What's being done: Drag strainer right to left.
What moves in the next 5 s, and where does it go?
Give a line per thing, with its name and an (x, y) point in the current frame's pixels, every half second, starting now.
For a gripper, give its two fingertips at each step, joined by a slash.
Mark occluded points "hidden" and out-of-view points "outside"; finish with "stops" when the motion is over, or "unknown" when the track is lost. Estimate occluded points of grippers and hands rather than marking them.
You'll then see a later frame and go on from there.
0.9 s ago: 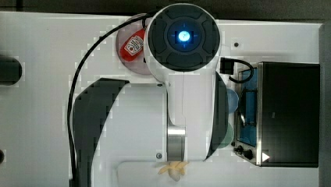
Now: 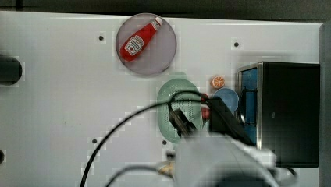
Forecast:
green oval strainer: (179, 111) (179, 111) (179, 111) (172, 115) (164, 118) (159, 117) (146, 118) (128, 119) (110, 118) (92, 117) (75, 117)
gripper: (203, 153)/(180, 120) (179, 134)/(169, 111) (174, 125)/(170, 102) (167, 115)/(165, 93) (158, 129)/(156, 108) (145, 128)/(143, 107) (129, 126)/(128, 105) (111, 127)/(112, 107) (87, 120)/(89, 98) (74, 116)/(74, 95) (60, 125)/(61, 104)

